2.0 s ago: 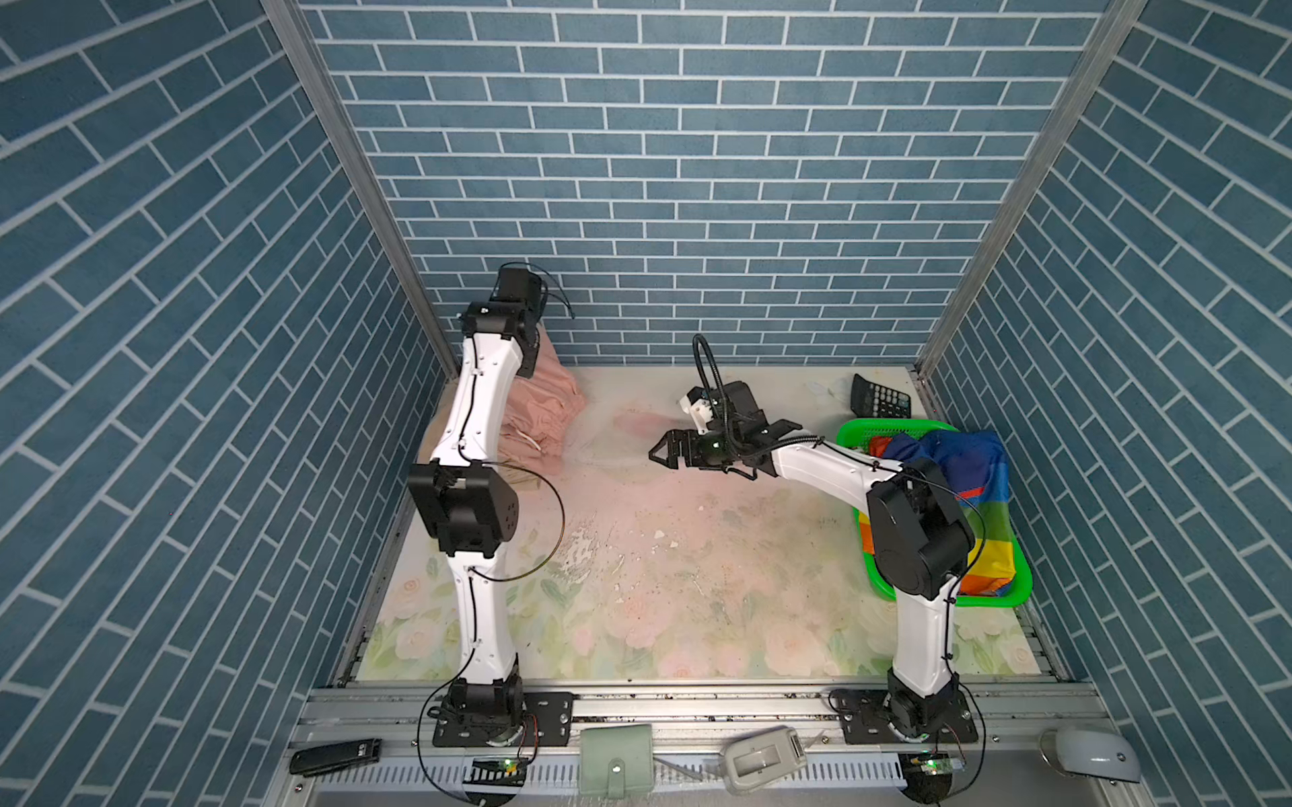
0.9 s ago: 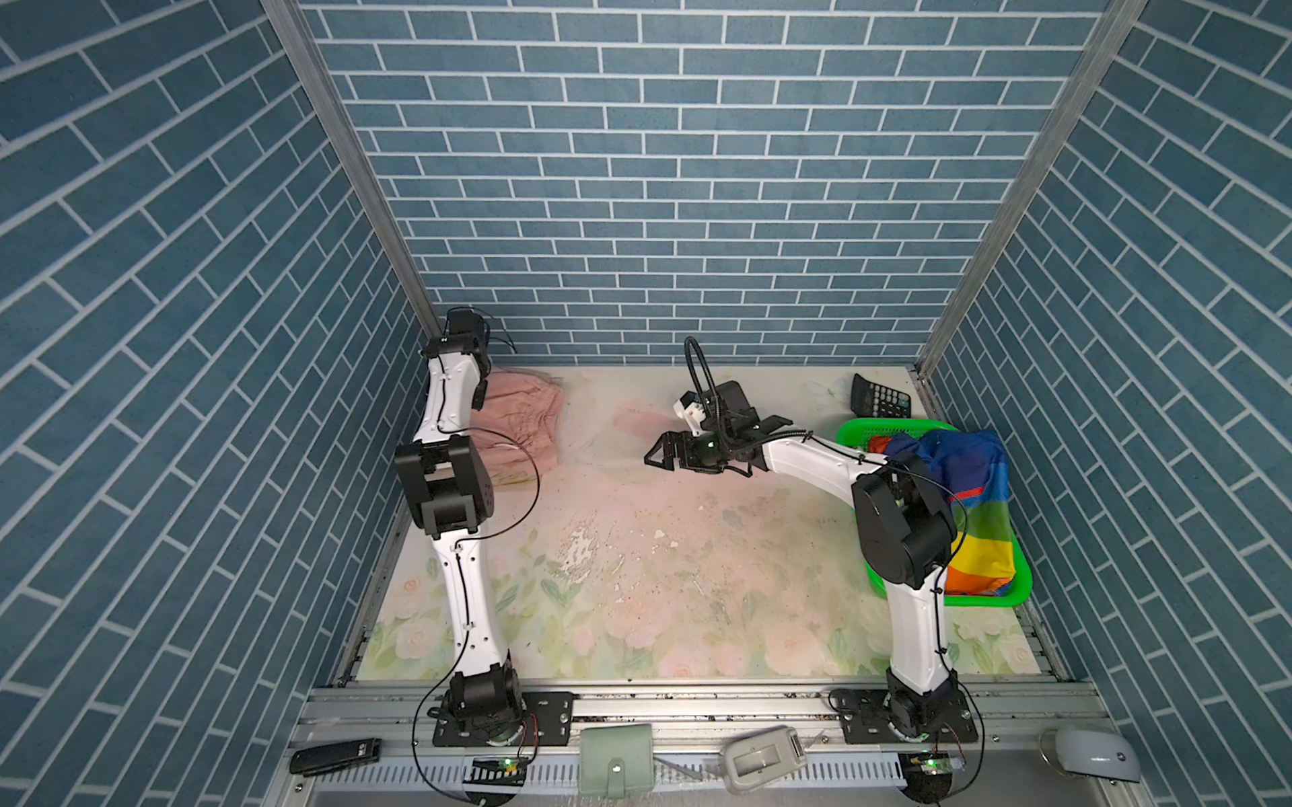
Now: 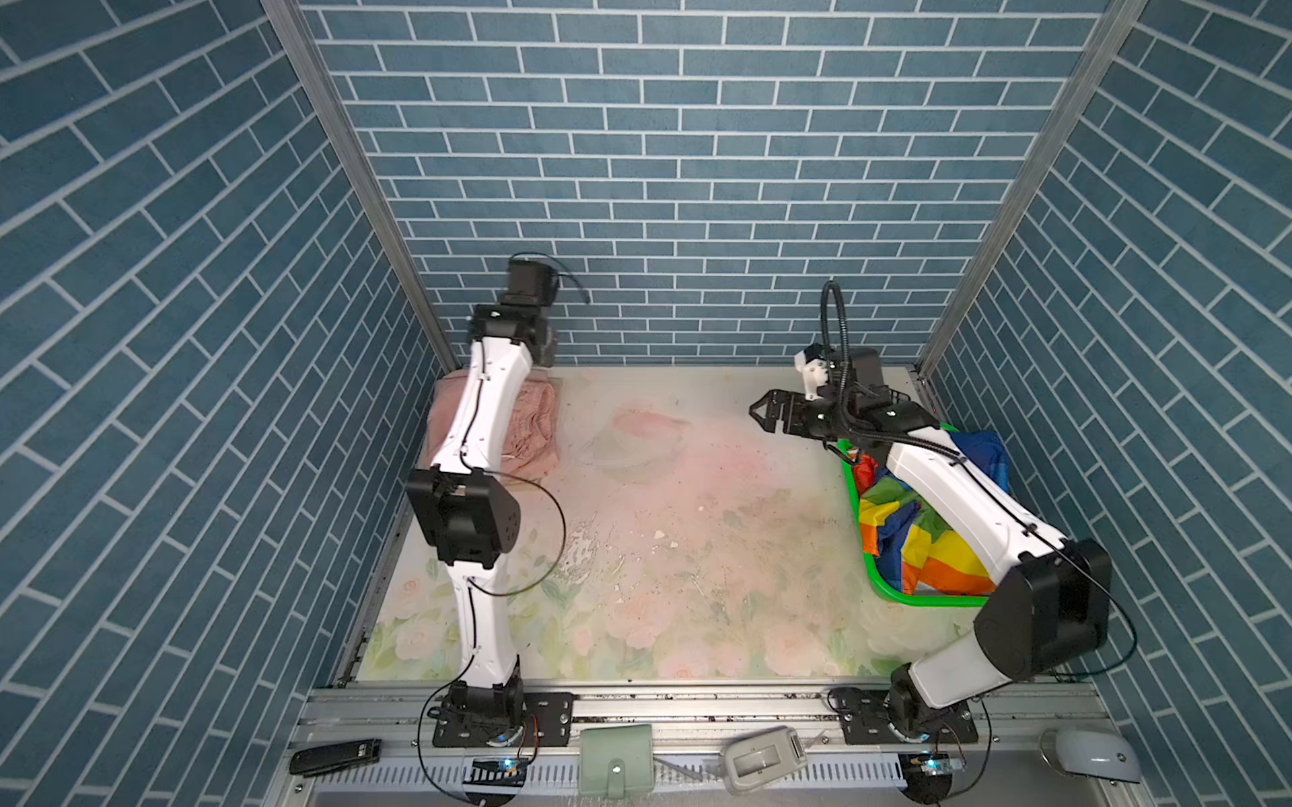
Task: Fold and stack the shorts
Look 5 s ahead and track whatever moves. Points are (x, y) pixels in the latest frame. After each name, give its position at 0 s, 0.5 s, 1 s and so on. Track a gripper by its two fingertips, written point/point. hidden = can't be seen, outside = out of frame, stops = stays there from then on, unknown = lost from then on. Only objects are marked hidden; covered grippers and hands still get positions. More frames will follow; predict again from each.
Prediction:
rainbow striped shorts: (941, 506) (941, 506) (938, 508) (931, 502) (867, 444) (770, 430) (694, 489) (698, 484) (726, 450) (726, 430) (700, 430)
robot's left gripper: (484, 331)/(535, 346) (674, 334)/(713, 368) (716, 381)/(754, 413) (721, 392)/(761, 423) (717, 389)/(761, 415) (593, 362)/(646, 364) (600, 428)/(647, 423) (626, 457)/(667, 446) (677, 471)/(679, 470) (608, 417)/(608, 417) (584, 461)/(615, 436)
robot's right gripper: (750, 410)/(789, 419) (865, 434)/(906, 460) (864, 465)/(901, 492) (890, 481)/(891, 481) (911, 403)/(911, 403) (723, 381)/(723, 381) (708, 446)/(741, 450) (721, 495)/(750, 498) (739, 455)/(739, 455) (770, 424)/(787, 426) (759, 484)/(797, 487)

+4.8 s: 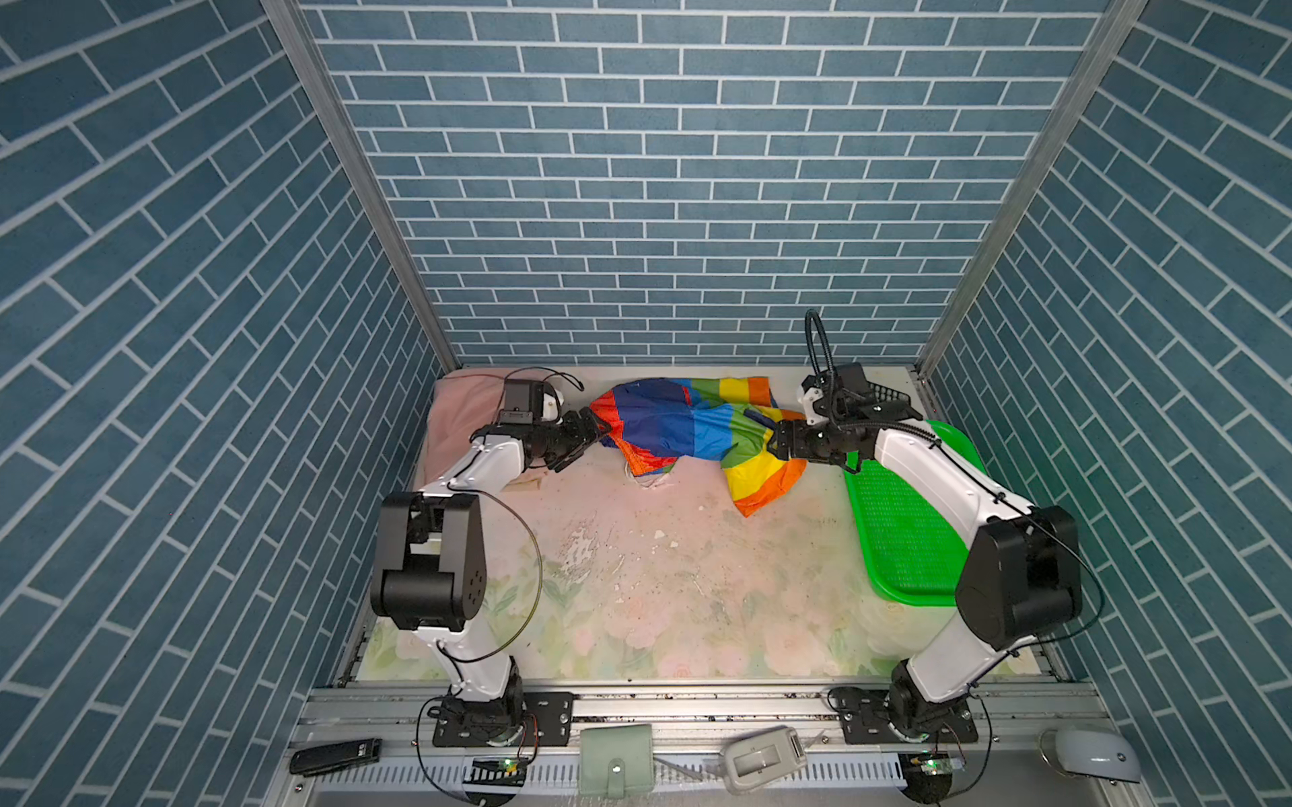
robot's left gripper: (585, 449)/(611, 427) (602, 485)/(633, 460) (628, 498)/(663, 479) (631, 491)/(658, 482) (639, 473)/(657, 468) (650, 470)/(650, 470) (643, 448)/(643, 448) (580, 413)/(580, 413) (589, 458)/(589, 458) stops
robot's right gripper: (767, 448)/(802, 452) (751, 510)/(788, 518) (777, 414)/(777, 414) (779, 444)/(790, 448) (765, 494)/(790, 504) (747, 476)/(768, 484) (785, 422)/(785, 422) (802, 366)/(804, 367) (779, 429)/(812, 441) (771, 508)/(807, 522) (783, 452)/(784, 452)

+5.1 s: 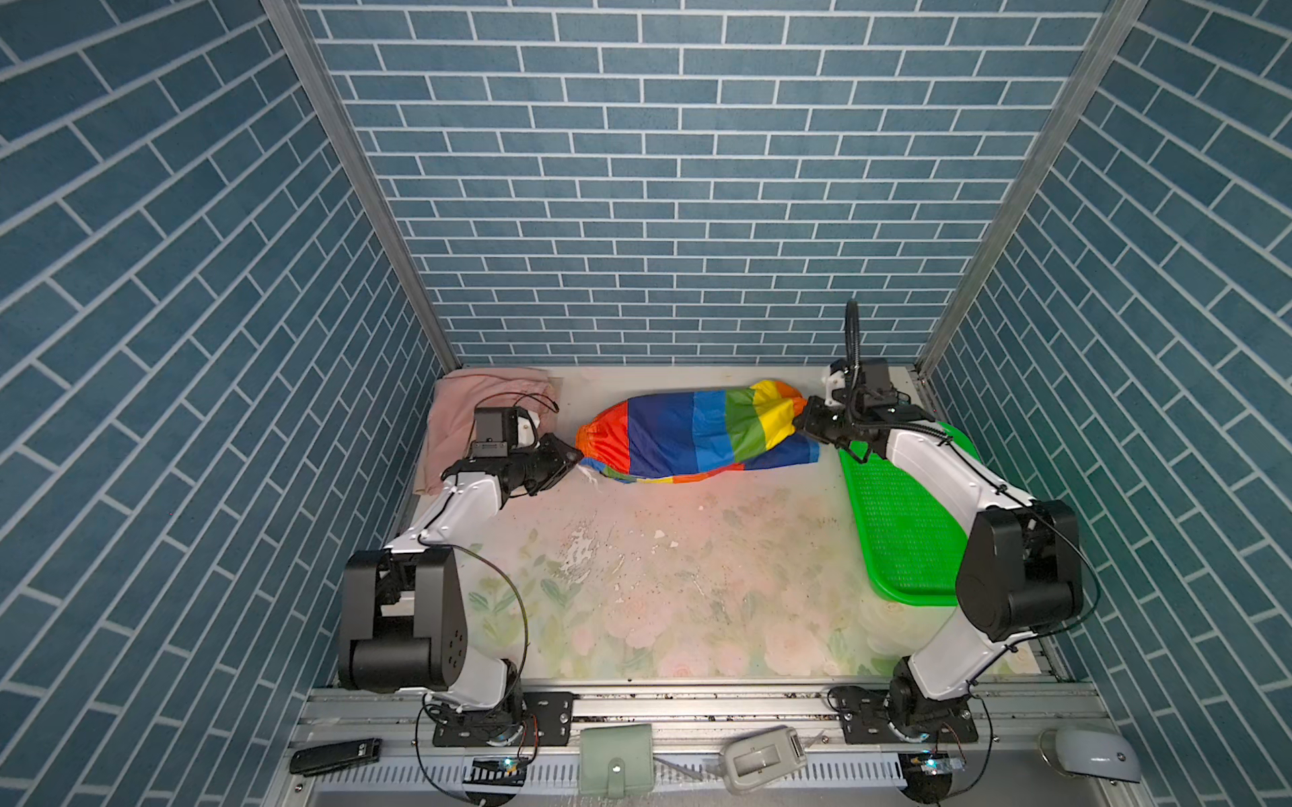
rainbow striped shorts: (698, 432) (701, 431) (702, 430) (702, 430) (704, 426) (702, 420) (699, 395) (696, 361) (705, 347) (718, 333) (703, 385)
robot's left gripper: (576, 462)/(584, 454) (581, 490)/(598, 454) (572, 501)/(593, 464) (609, 498)/(614, 471) (606, 474)/(606, 456) (601, 436)/(601, 435) (572, 346)/(573, 345) (544, 308)/(545, 307) (552, 318)/(553, 316) (591, 277)/(592, 276) (579, 355)/(580, 353)
robot's right gripper: (793, 422)/(794, 422) (793, 403)/(793, 403) (803, 385)/(804, 385) (801, 383)/(801, 383) (801, 382)/(801, 382) (802, 382)/(802, 382) (820, 349)/(820, 350) (877, 282)/(877, 282) (857, 284)/(857, 284) (859, 255)/(859, 255) (851, 362)/(851, 362)

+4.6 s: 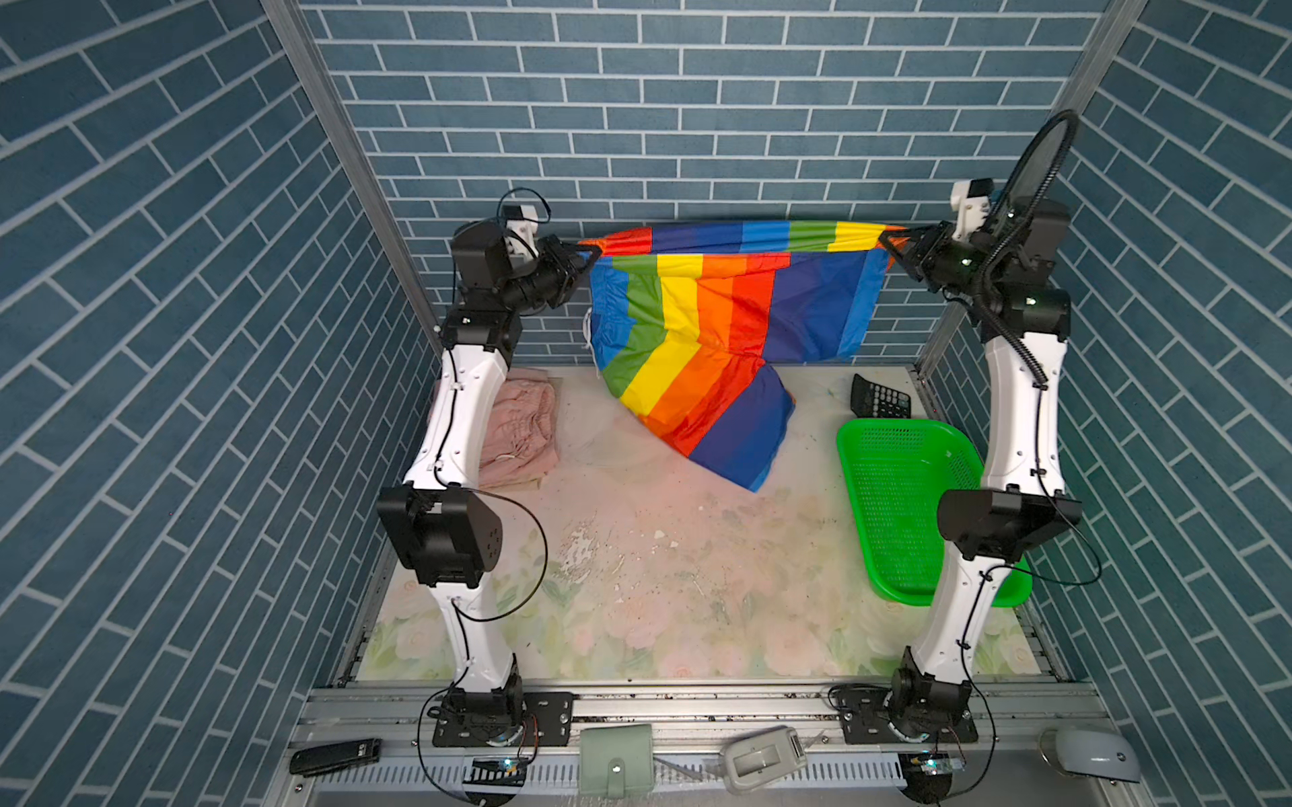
rainbow striped shorts: (721, 331) (699, 399) (677, 467) (676, 484) (680, 489) (684, 494) (699, 509) (699, 525) stops
robot's left gripper: (593, 249)/(594, 248) (575, 421)/(576, 419) (579, 556)/(580, 554) (561, 568)/(580, 535) (618, 498)/(647, 468) (631, 530)/(660, 501) (624, 551)/(653, 521) (584, 538)/(614, 505) (585, 451)/(621, 429) (579, 439)/(612, 424) (582, 441)/(609, 431)
robot's right gripper: (882, 237)/(882, 237) (825, 413)/(825, 413) (804, 514)/(805, 515) (811, 529)/(826, 539) (753, 416)/(786, 431) (725, 401)/(742, 414) (764, 405)/(764, 405) (785, 479)/(815, 486) (748, 398)/(778, 410) (745, 408)/(773, 421) (754, 408)/(779, 423)

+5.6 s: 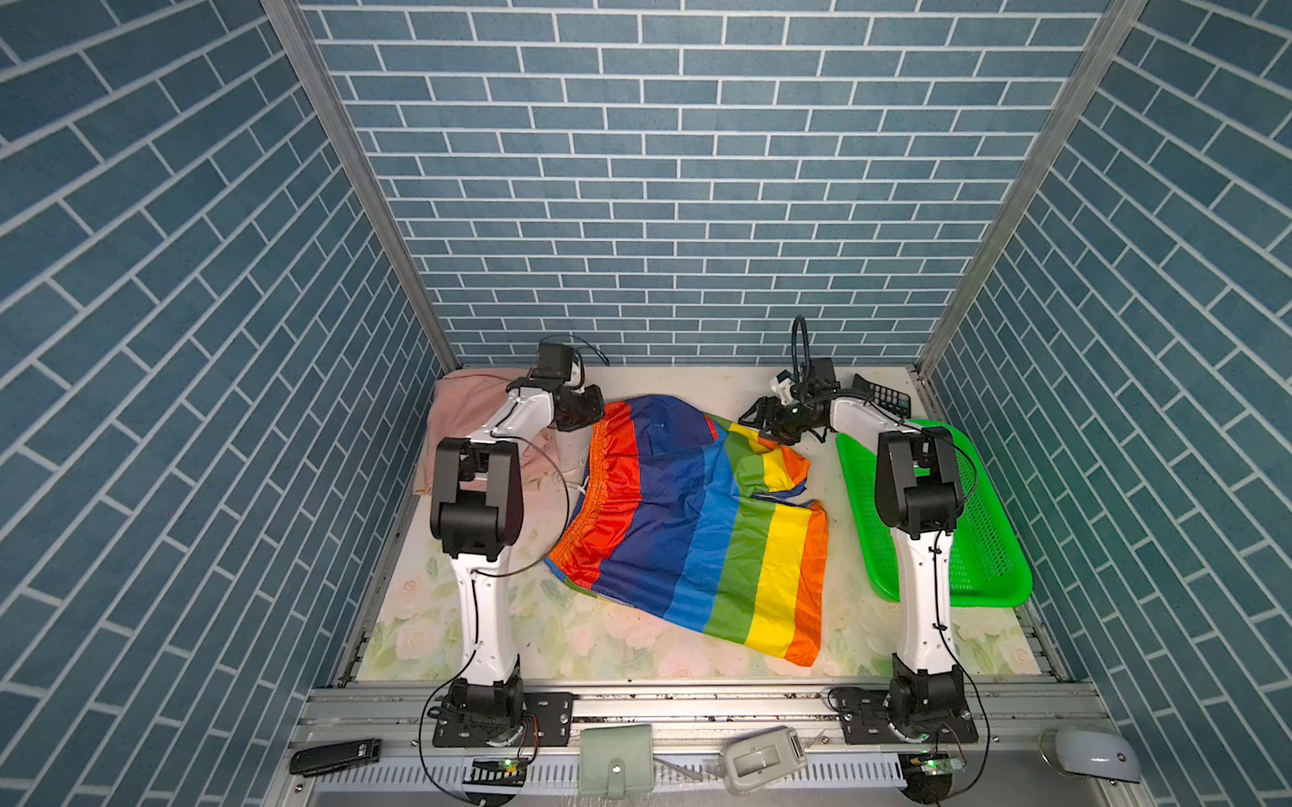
rainbow striped shorts: (694, 525) (664, 498) (664, 498) (664, 498) (664, 498) (664, 497) (661, 495) (656, 508) (657, 506) (663, 495) (690, 445)
robot's left gripper: (602, 412)/(603, 412) (599, 353)/(600, 353) (598, 361)/(599, 361) (597, 365)/(598, 365) (597, 364)/(598, 363) (599, 361)/(601, 361) (556, 361)/(557, 361) (559, 393)/(560, 392) (562, 394)/(563, 393) (567, 390)/(567, 389) (594, 329)/(595, 328)
robot's right gripper: (739, 421)/(757, 433) (752, 429)/(769, 443) (739, 418)/(748, 428) (759, 390)/(759, 390) (759, 433)/(774, 447) (744, 424)/(744, 424) (756, 432)/(756, 432) (751, 451)/(775, 461) (742, 439)/(757, 449) (749, 409)/(749, 409) (819, 302)/(819, 302)

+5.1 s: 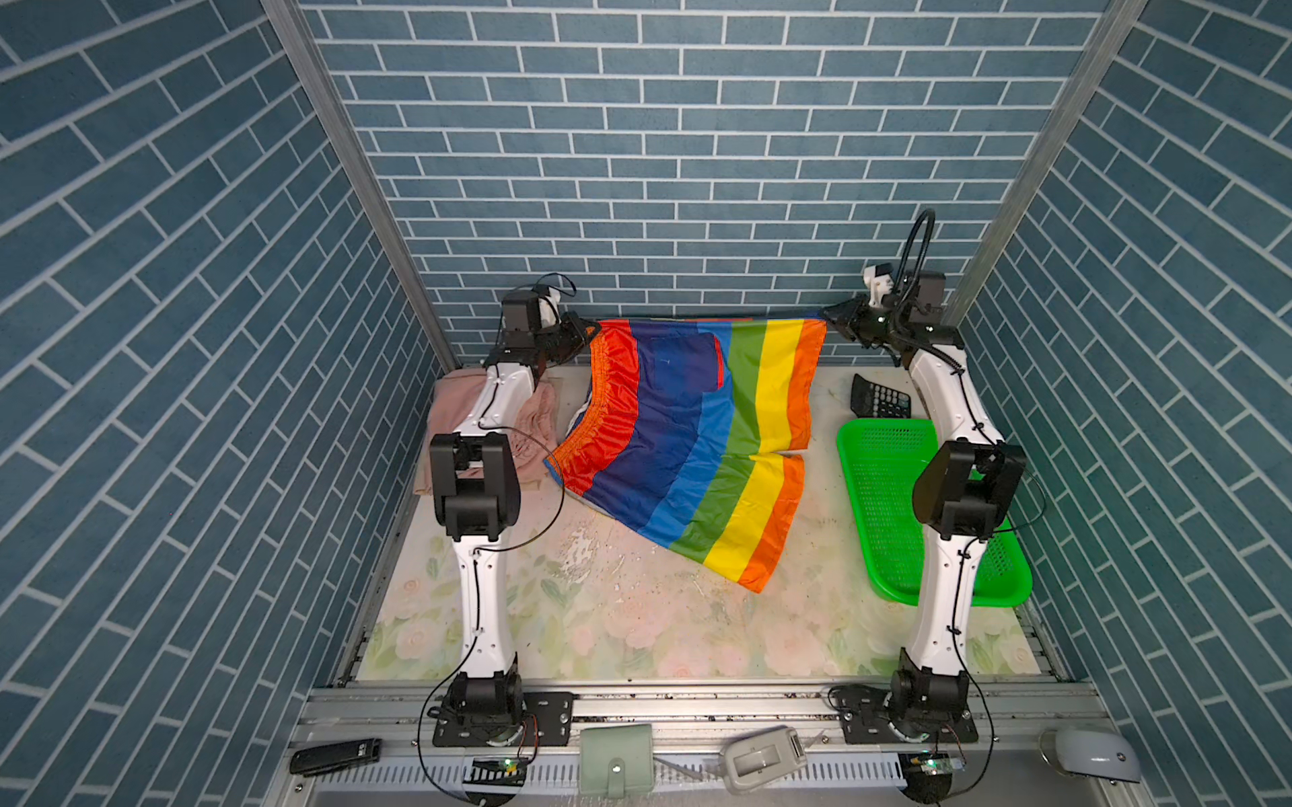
rainbow striped shorts: (697, 434) (686, 456) (680, 496) (680, 498) (689, 492) (706, 481) (702, 482) (696, 480) (684, 479) (682, 482) (689, 474)
robot's left gripper: (596, 326)/(598, 324) (587, 355)/(592, 347) (543, 420)/(557, 400) (581, 422)/(607, 395) (607, 465)/(634, 439) (641, 503)/(666, 476) (645, 416)/(671, 390) (611, 457)/(635, 429) (617, 444)/(645, 419) (622, 471)/(651, 446) (612, 470)/(647, 450)
robot's right gripper: (816, 312)/(816, 313) (789, 391)/(789, 392) (751, 576)/(753, 577) (773, 500)/(804, 516) (777, 504)/(777, 504) (792, 450)/(805, 457) (742, 413)/(773, 427) (749, 413)/(774, 432) (737, 400)/(764, 417) (673, 421)/(695, 434) (702, 402)/(726, 416)

